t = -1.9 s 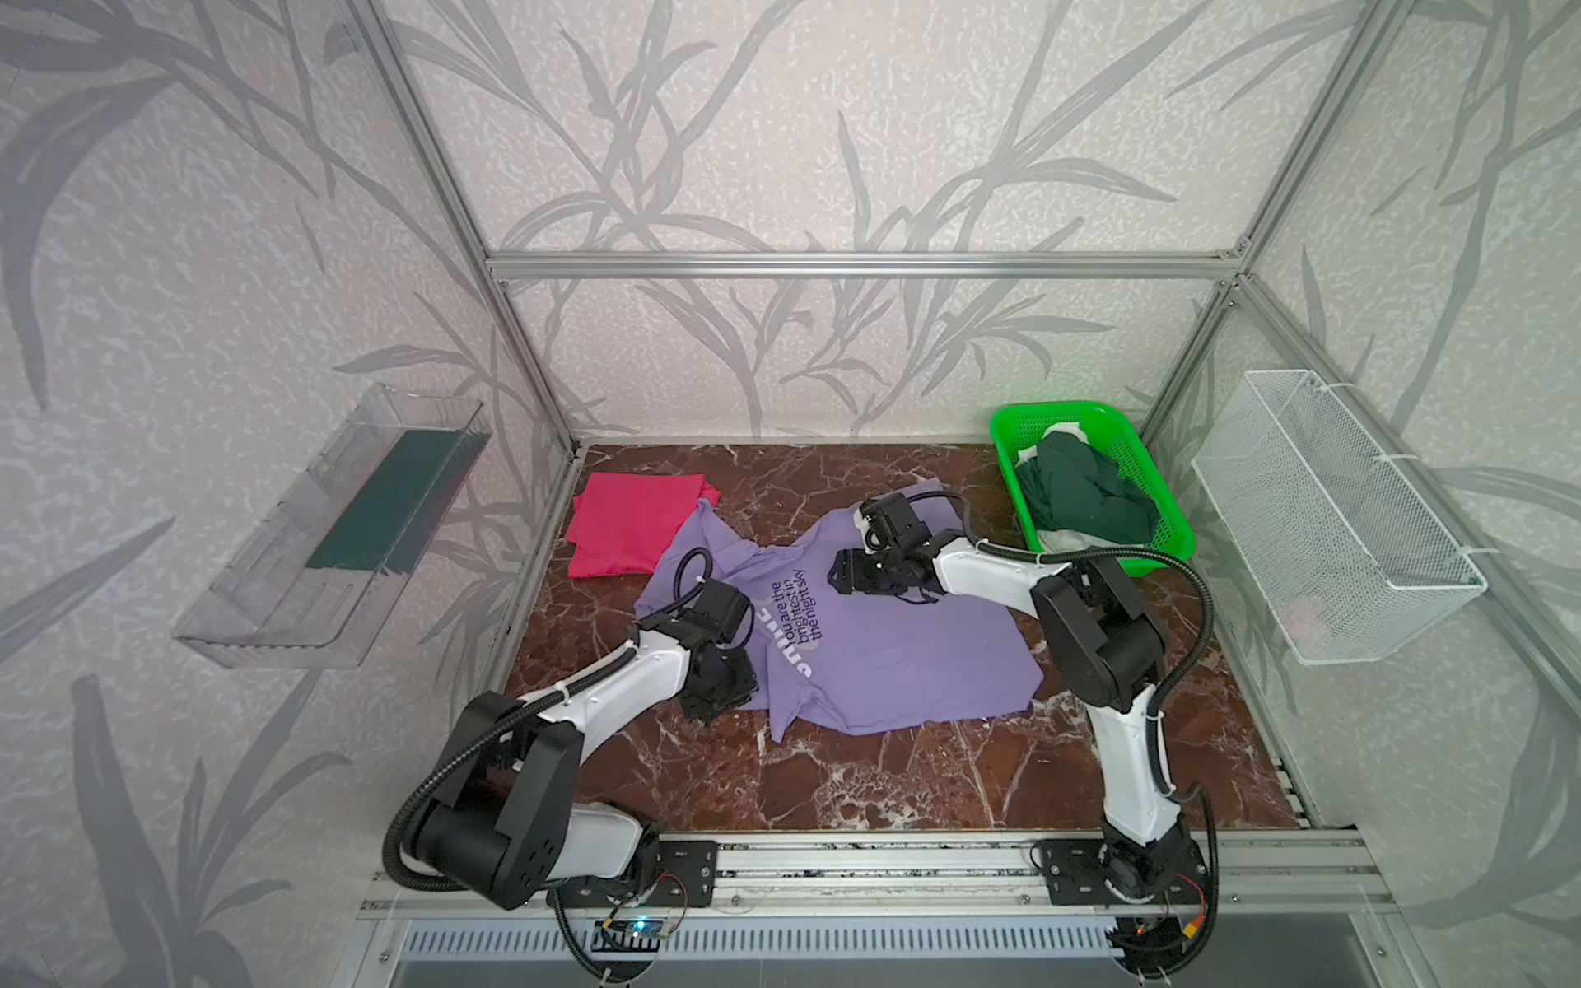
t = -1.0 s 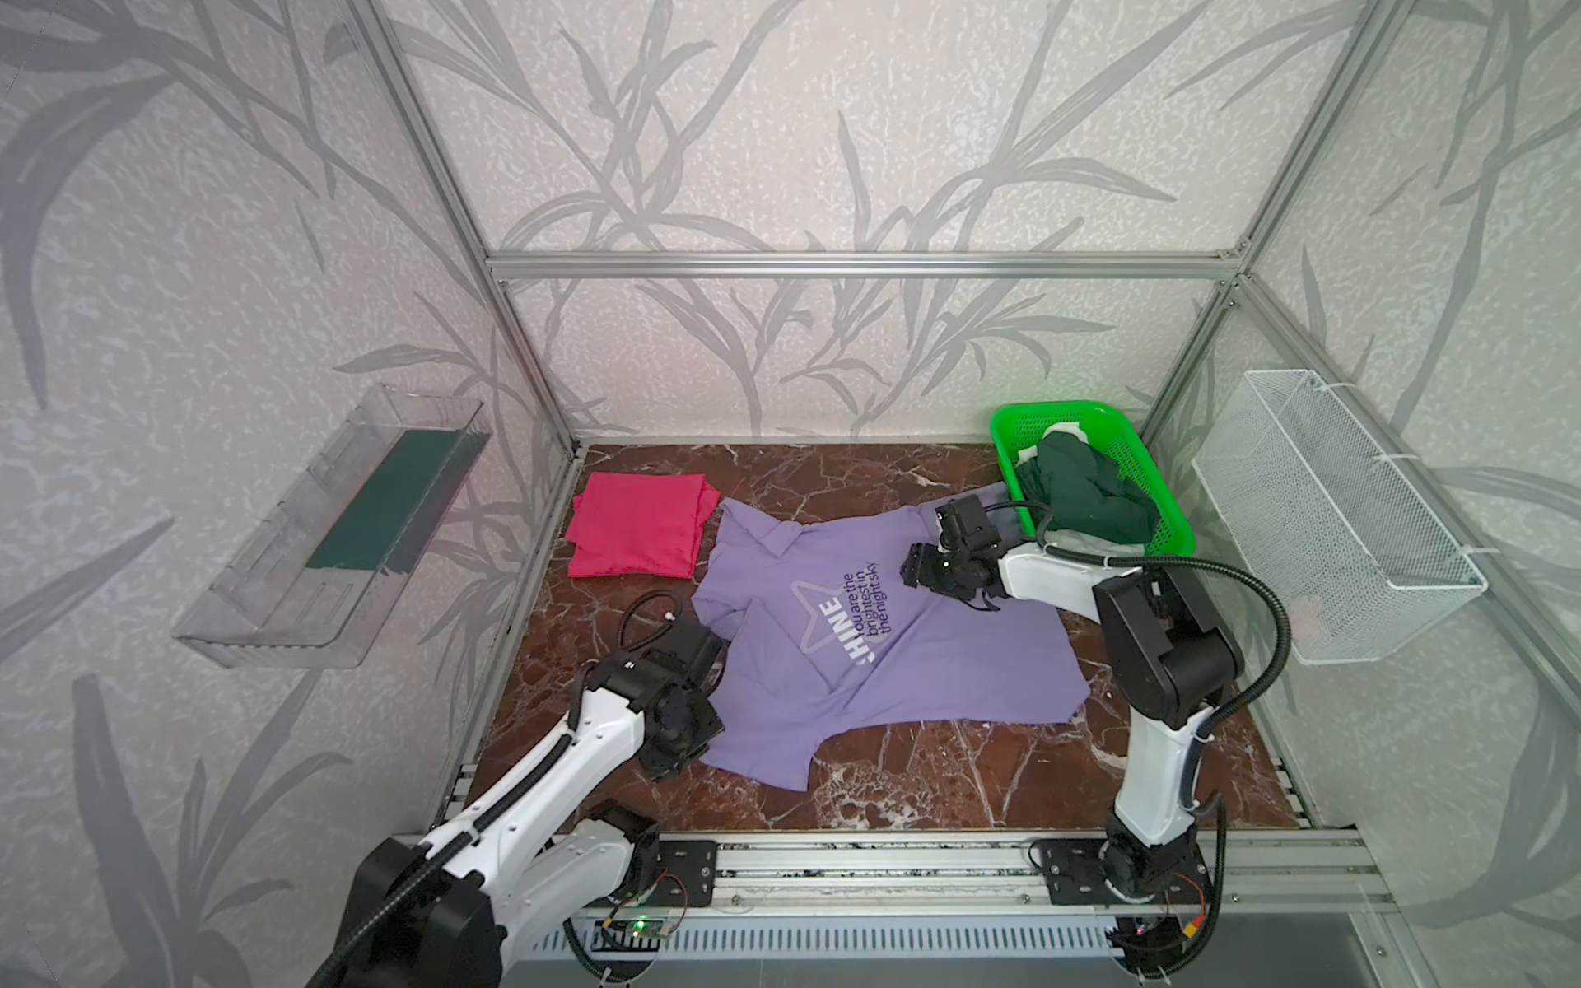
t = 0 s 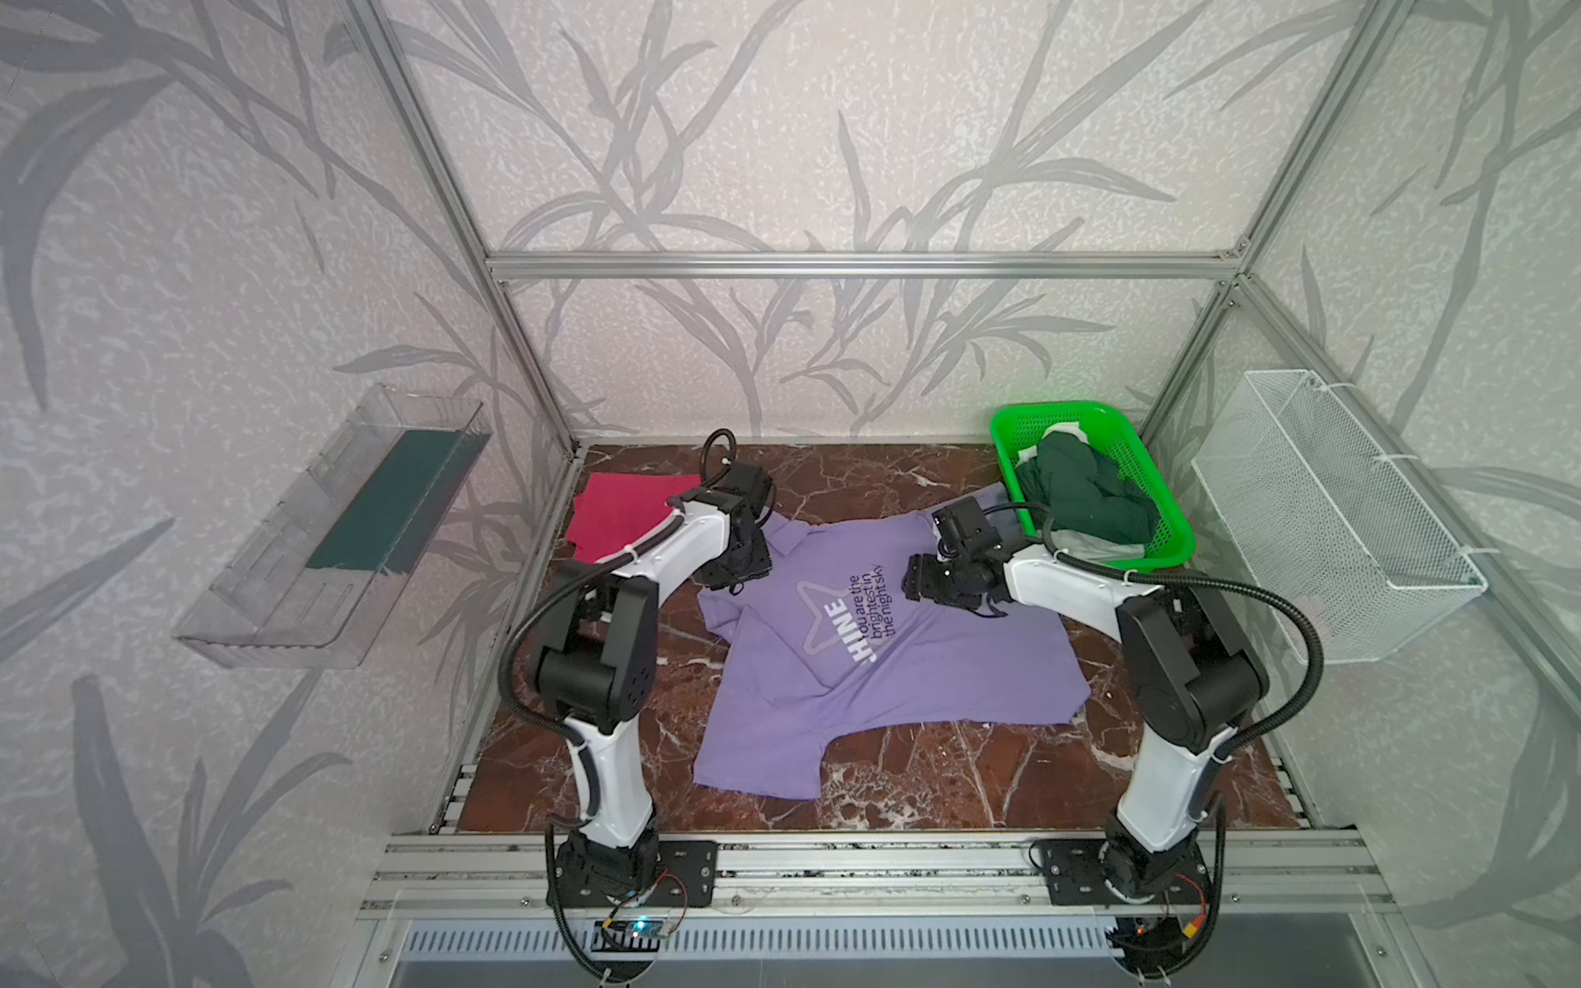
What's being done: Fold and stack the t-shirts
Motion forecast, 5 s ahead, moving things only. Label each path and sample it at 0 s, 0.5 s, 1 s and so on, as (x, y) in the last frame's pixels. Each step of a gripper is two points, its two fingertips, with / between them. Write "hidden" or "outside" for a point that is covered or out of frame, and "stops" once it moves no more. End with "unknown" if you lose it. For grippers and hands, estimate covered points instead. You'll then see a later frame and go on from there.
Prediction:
purple printed t-shirt: (872, 630) (867, 624) (862, 618) (857, 613) (857, 613) (857, 613) (854, 612) stops
robot's left gripper: (727, 580)/(753, 573) (736, 557)/(760, 551) (720, 507)/(743, 500) (797, 579)/(836, 580) (863, 661)/(914, 682) (863, 658)/(914, 681) (850, 662)/(902, 685) (841, 658)/(894, 680) stops
robot's right gripper: (904, 585)/(940, 593) (892, 576)/(928, 580) (936, 592)/(976, 598) (1067, 718)/(1102, 733) (1049, 703)/(1078, 717) (1041, 696)/(1050, 700) (1017, 642)/(1018, 643) (947, 617)/(973, 622) (951, 613)/(976, 618) (923, 600)/(946, 603) (933, 604)/(939, 605)

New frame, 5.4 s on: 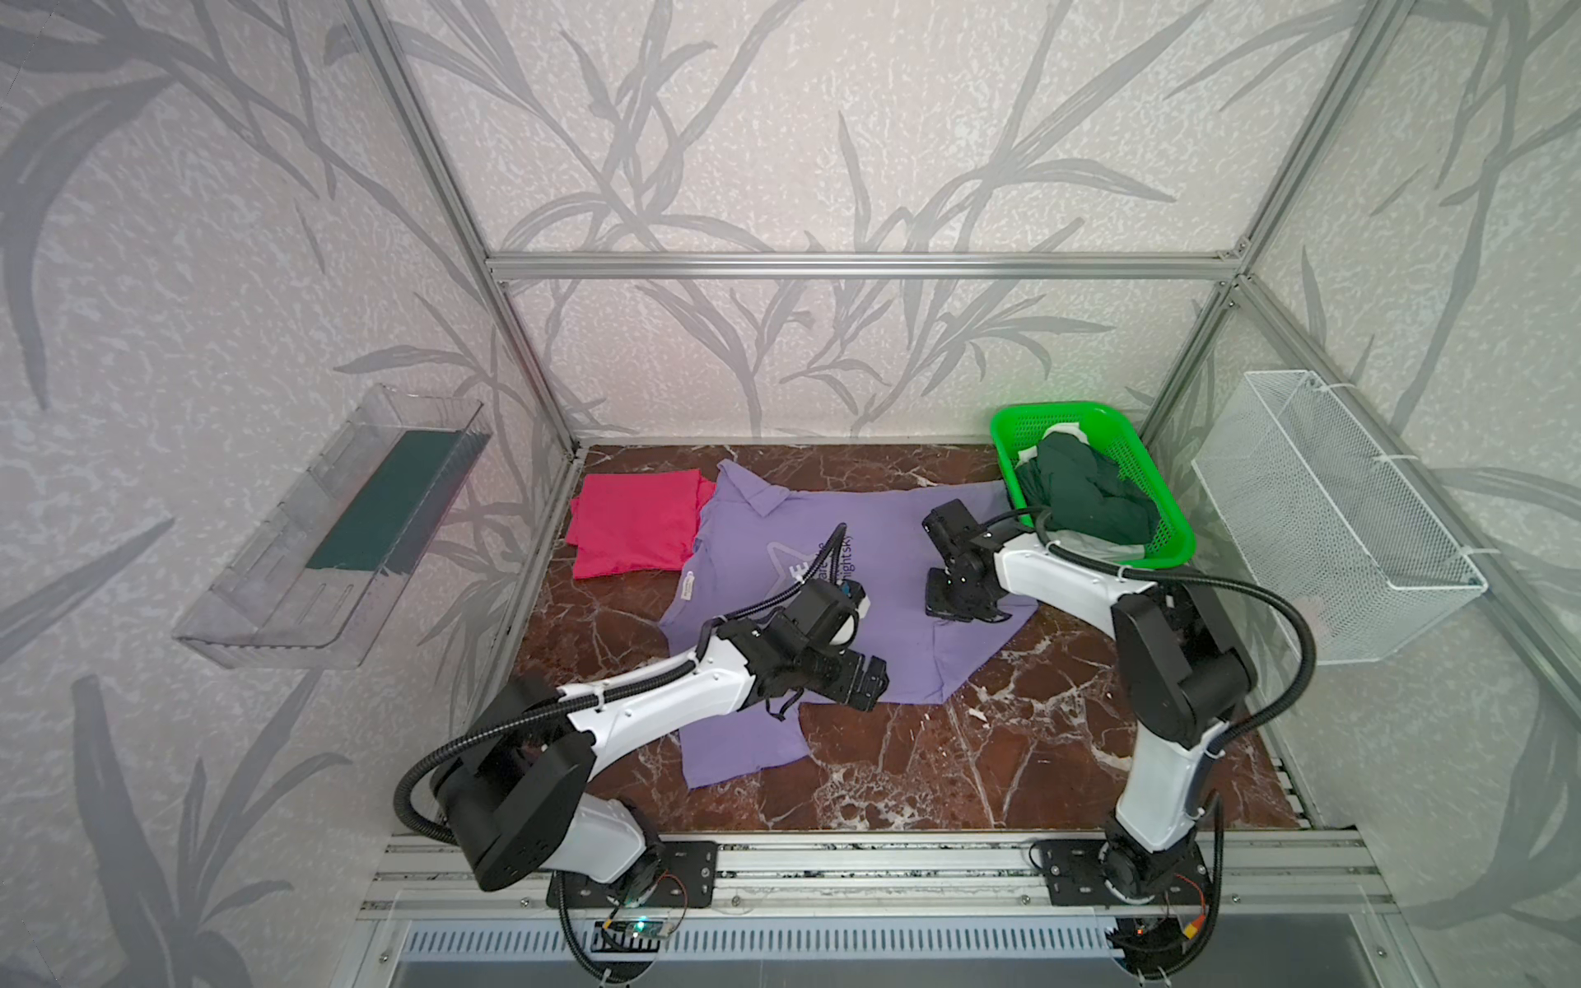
purple printed t-shirt: (842, 608) (856, 618) (865, 625) (865, 626) (861, 636) (852, 650) stops
robot's left gripper: (833, 664)/(887, 686) (822, 637)/(879, 658) (717, 629)/(777, 623) (688, 665)/(746, 648) (668, 712)/(723, 678) (666, 638)/(722, 610) (733, 534)/(765, 523) (754, 536)/(785, 520) (774, 493)/(801, 477) (775, 453)/(803, 442) (721, 475)/(749, 466)
robot's right gripper: (947, 610)/(948, 610) (1070, 700)/(1071, 700) (1030, 658)/(1068, 669) (915, 627)/(946, 633) (904, 631)/(934, 635) (897, 611)/(927, 614) (905, 564)/(935, 569) (910, 579)/(938, 584) (918, 599)/(946, 605) (924, 608)/(952, 615) (924, 594)/(954, 601)

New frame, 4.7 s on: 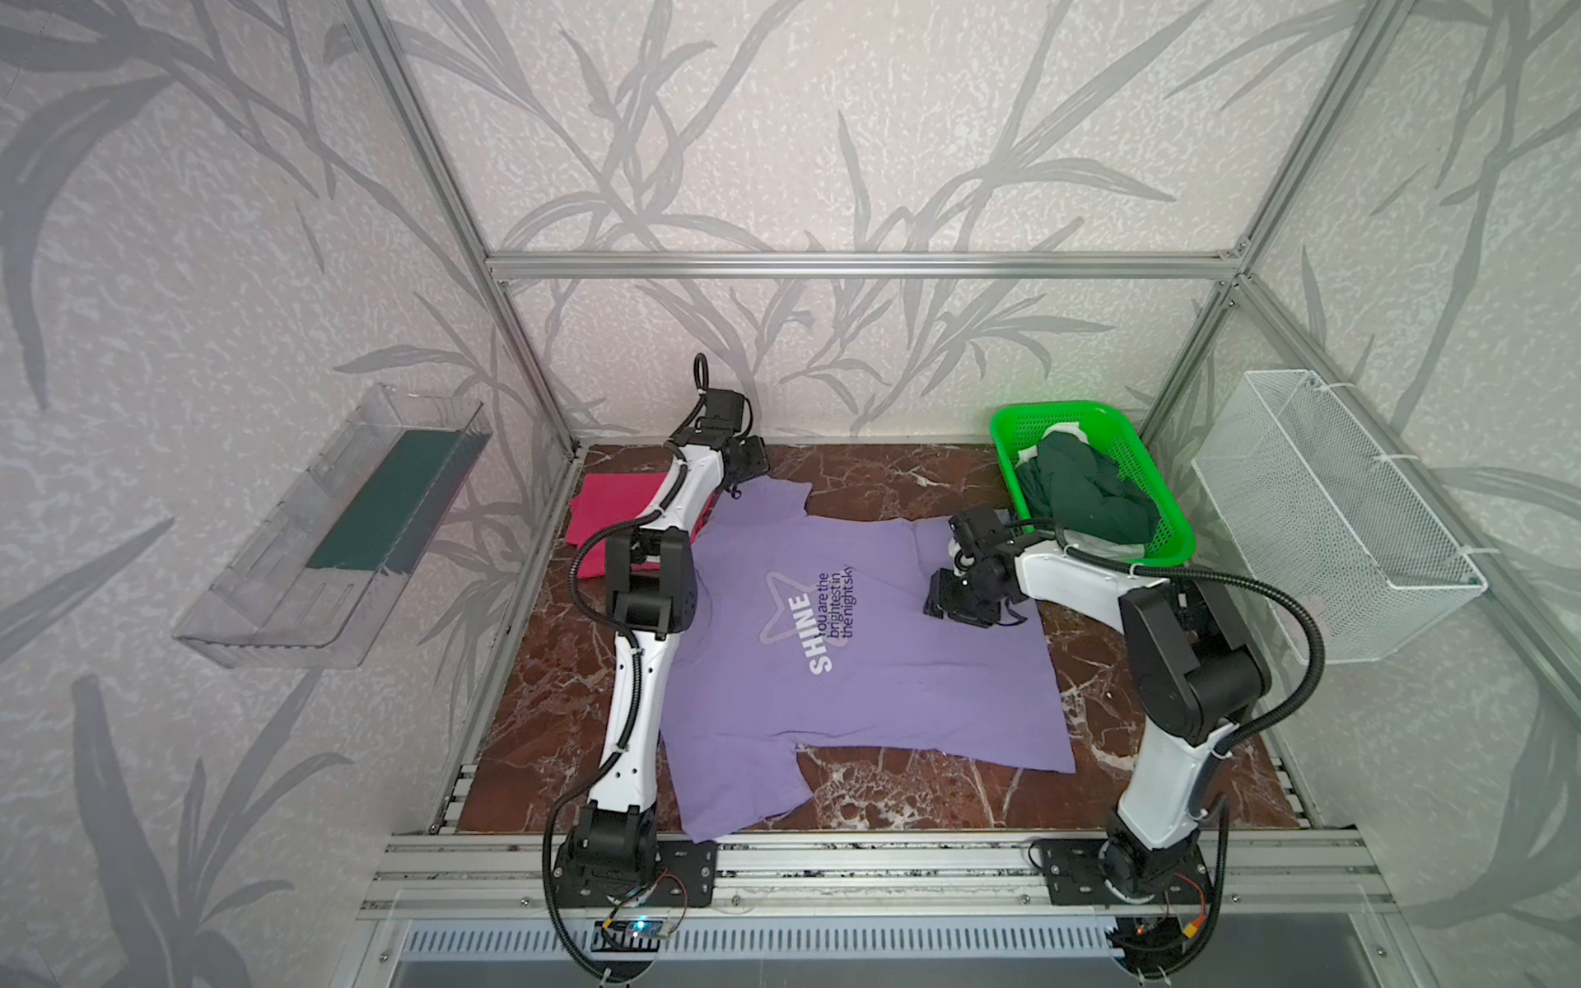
purple printed t-shirt: (847, 652) (847, 652) (847, 652) (845, 650) (845, 652) (843, 650) (842, 650) (842, 650) (835, 621) (834, 617) (835, 636)
robot's left gripper: (739, 472)/(767, 462) (725, 479)/(751, 470) (746, 472)/(746, 472) (709, 448)/(709, 448) (687, 487)/(687, 487) (670, 479)/(670, 479) (668, 481)/(668, 480) (673, 479)/(673, 479) (691, 424)/(691, 424) (694, 475)/(695, 475) (676, 522)/(676, 521)
robot's right gripper: (925, 610)/(954, 617) (924, 578)/(954, 584) (945, 556)/(984, 564) (958, 521)/(993, 528) (960, 509)/(983, 513) (959, 499)/(981, 502) (957, 502)/(979, 503) (970, 504)/(971, 505) (977, 483)/(978, 483) (994, 490)/(995, 490) (1007, 529)/(1009, 529)

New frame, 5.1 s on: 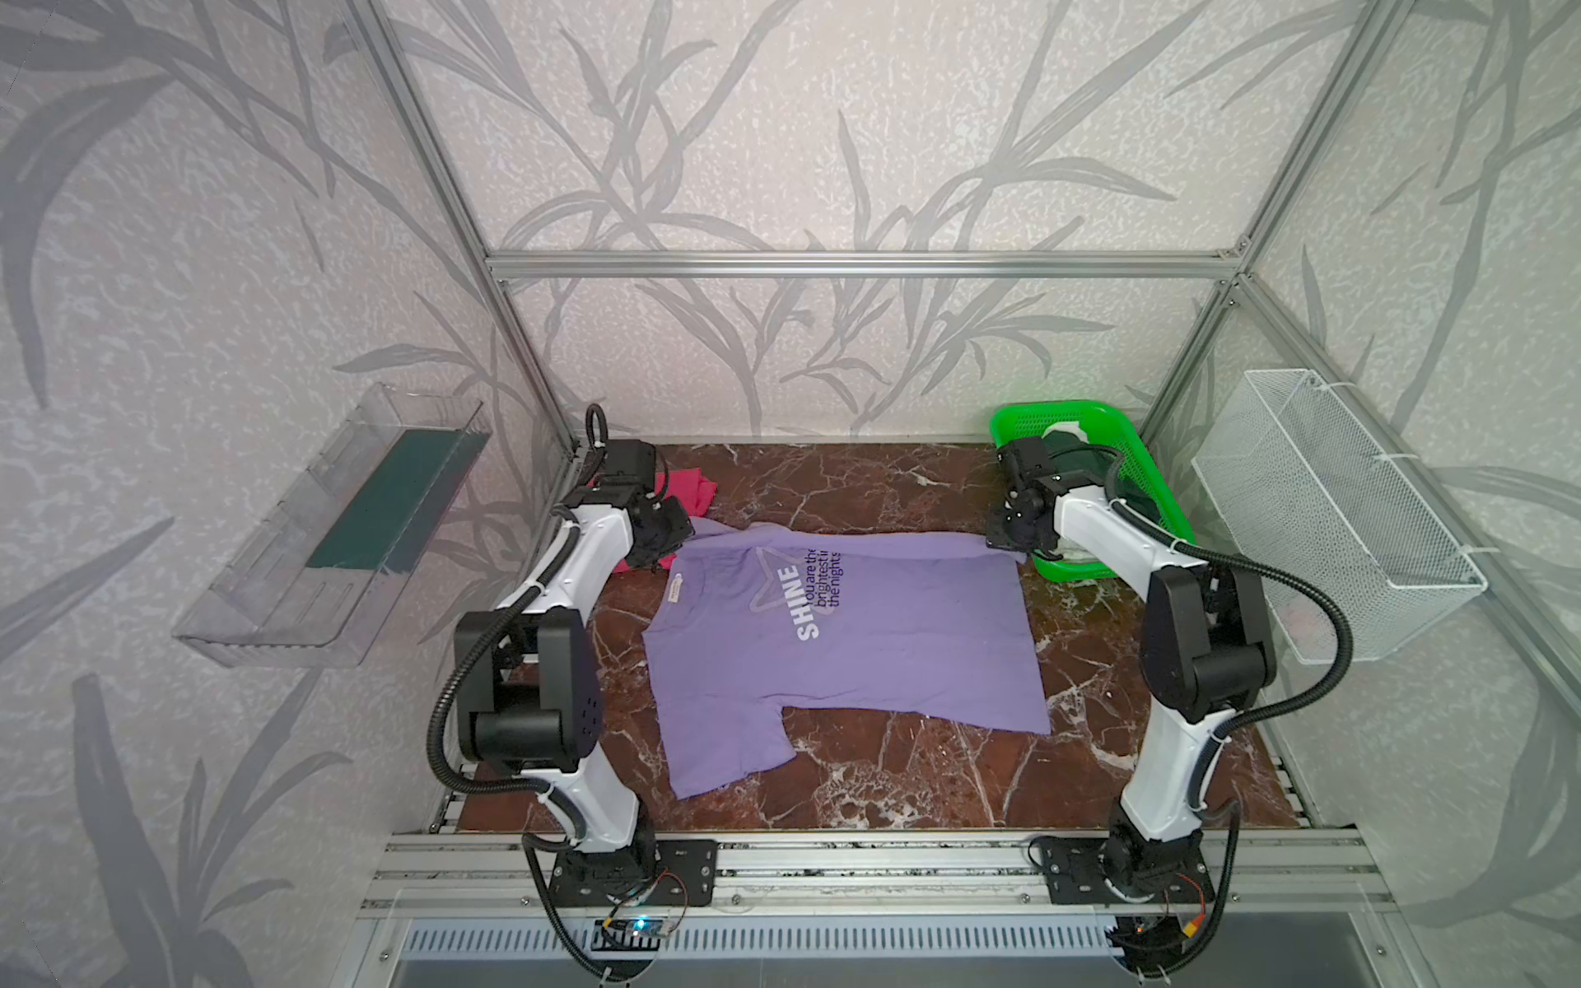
robot's left gripper: (673, 540)/(674, 540) (668, 608)/(668, 608) (677, 608)/(708, 591) (751, 580)/(784, 573) (766, 600)/(790, 596) (754, 636)/(780, 629) (772, 604)/(798, 599) (769, 683)/(796, 680) (724, 609)/(750, 603) (749, 636)/(768, 633) (764, 652)/(765, 652)
robot's right gripper: (1009, 538)/(1010, 539) (1017, 582)/(1020, 582) (980, 572)/(1005, 575) (940, 602)/(962, 605) (939, 603)/(961, 606) (945, 604)/(966, 607) stops

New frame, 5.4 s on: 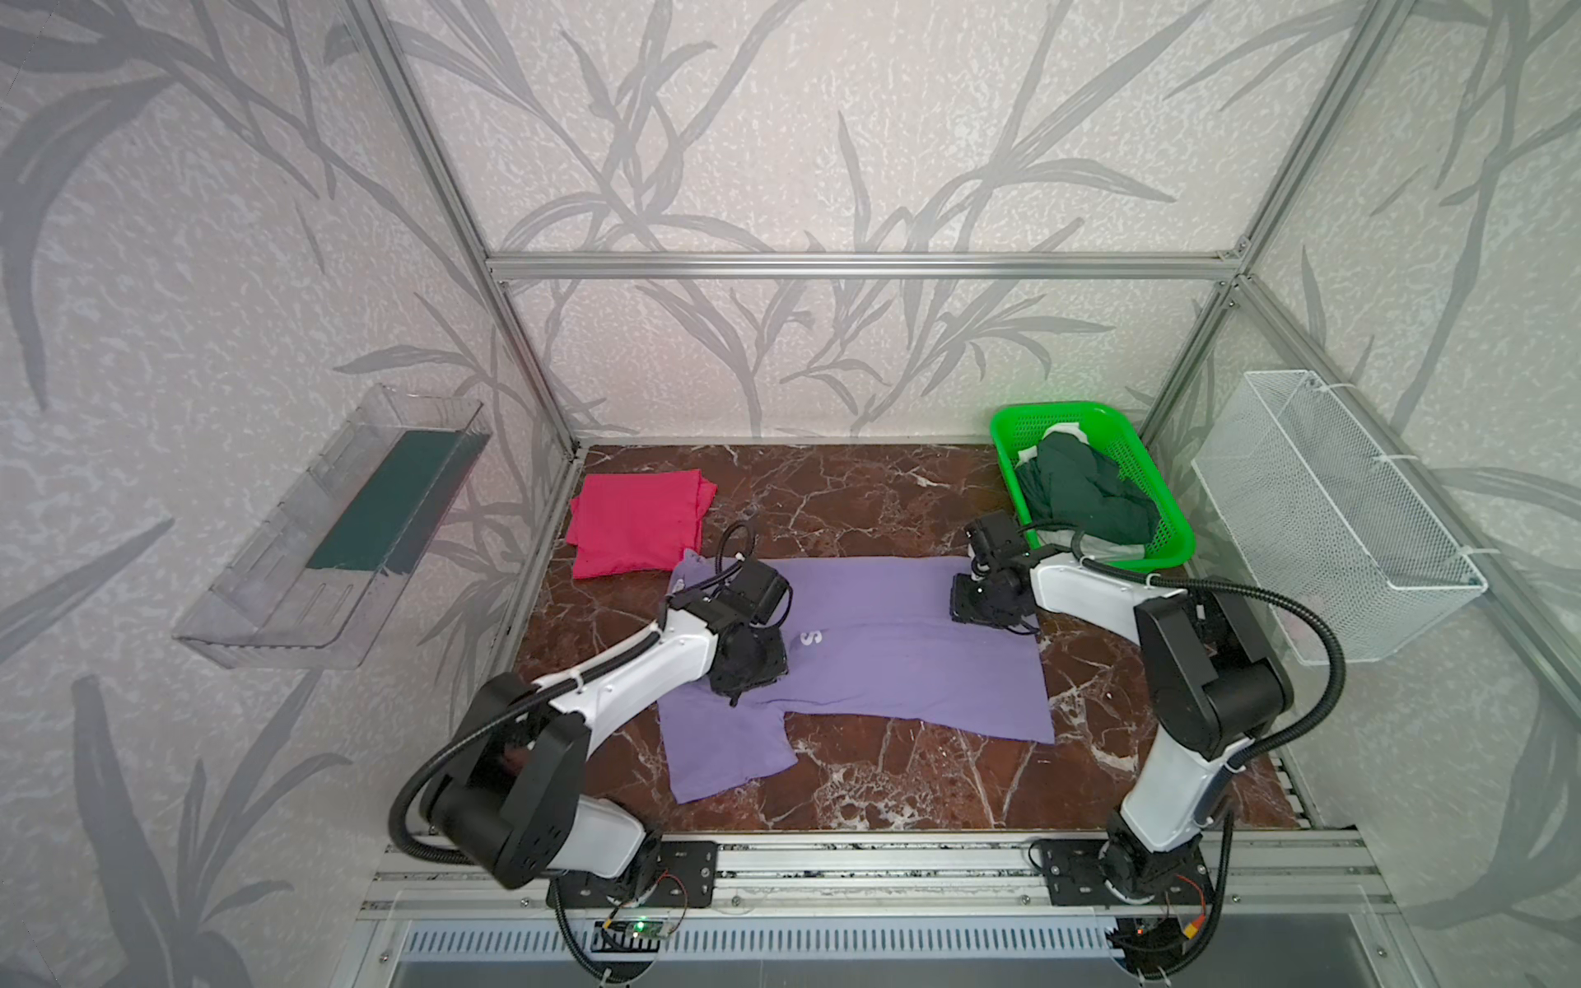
robot's left gripper: (759, 676)/(768, 673) (679, 600)/(703, 589) (690, 566)/(703, 559) (683, 543)/(683, 543) (675, 527)/(677, 526) (655, 540)/(673, 530) (706, 584)/(725, 575) (681, 648)/(702, 639) (687, 639)/(701, 633) (692, 637)/(692, 637) (685, 639)/(685, 638)
robot's right gripper: (951, 610)/(974, 614) (951, 610)/(973, 615) (951, 606)/(973, 611) (956, 600)/(977, 605) (954, 598)/(975, 604) (953, 583)/(975, 588) stops

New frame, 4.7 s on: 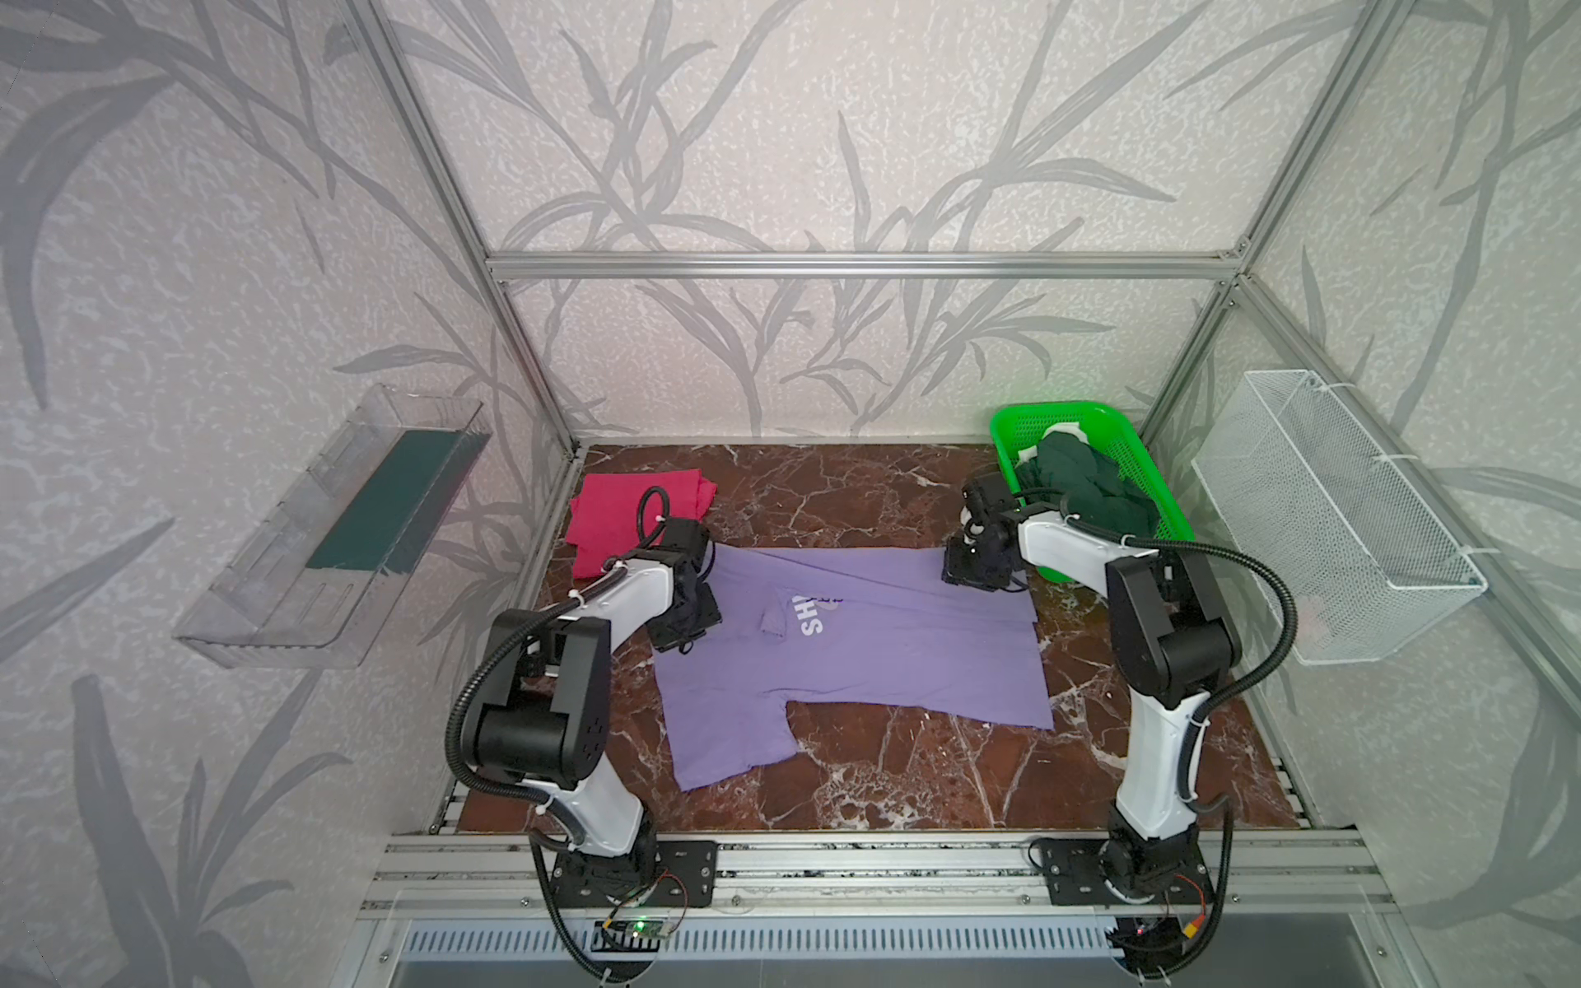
robot's left gripper: (691, 634)/(691, 634) (683, 651)/(684, 651) (657, 612)/(688, 595) (674, 566)/(694, 556) (688, 536)/(690, 535) (664, 617)/(690, 603) (693, 772)/(722, 757) (694, 776)/(708, 768) (706, 748)/(706, 748) (705, 748)/(705, 748) (690, 739)/(690, 739)
robot's right gripper: (943, 576)/(964, 581) (943, 577)/(964, 582) (945, 577)/(968, 582) (949, 574)/(971, 578) (934, 542)/(955, 547) (965, 558)/(994, 564) (1029, 688)/(1063, 698) (1035, 688)/(1069, 700) (1035, 677)/(1062, 689) (1037, 674)/(1046, 679) (1041, 683)/(1042, 683)

